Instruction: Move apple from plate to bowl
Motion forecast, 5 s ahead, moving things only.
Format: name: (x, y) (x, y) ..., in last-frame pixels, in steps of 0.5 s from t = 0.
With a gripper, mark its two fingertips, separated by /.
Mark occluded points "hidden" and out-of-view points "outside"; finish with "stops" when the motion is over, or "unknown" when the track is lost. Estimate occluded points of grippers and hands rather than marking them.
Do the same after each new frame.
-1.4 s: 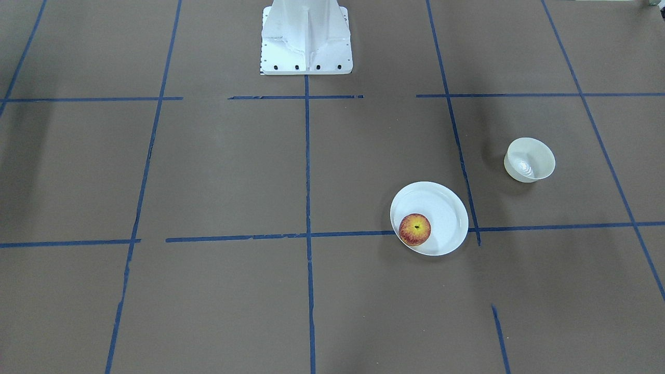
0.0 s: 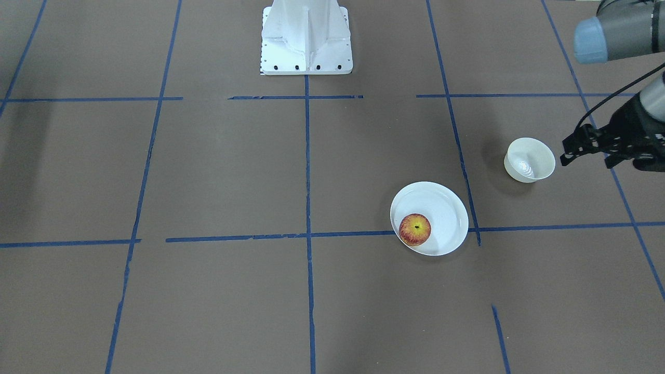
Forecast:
red-yellow apple: (415, 230) (415, 230) (415, 230) (415, 230) (415, 230) (415, 230) (422, 226) (436, 220) (473, 190) (520, 149) (534, 149)
robot's left gripper: (604, 166)/(562, 163) (508, 176)/(468, 176) (465, 207)/(425, 209) (441, 220)/(403, 222) (436, 224)/(399, 226) (434, 229)/(398, 230) (432, 230)/(397, 231) (436, 227)/(409, 228) (485, 179)/(455, 178) (535, 143)/(507, 142) (547, 152)/(521, 150)

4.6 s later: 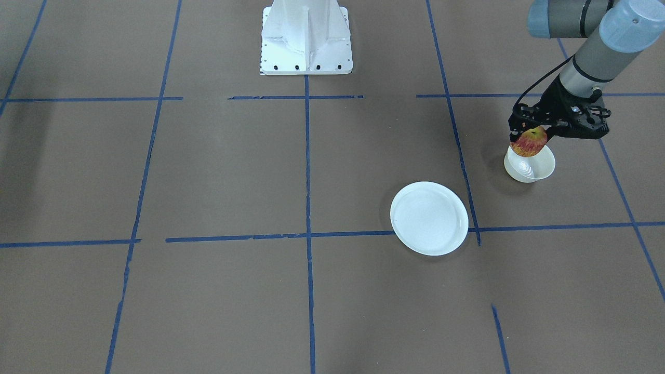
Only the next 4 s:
red-yellow apple: (529, 141) (536, 151) (538, 155) (532, 159) (527, 163) stops
robot's left gripper: (539, 143)/(512, 141) (548, 154)/(522, 152) (549, 156)/(523, 154) (553, 154)/(521, 152) (556, 153)/(521, 150) (630, 159)/(587, 152) outside outside outside

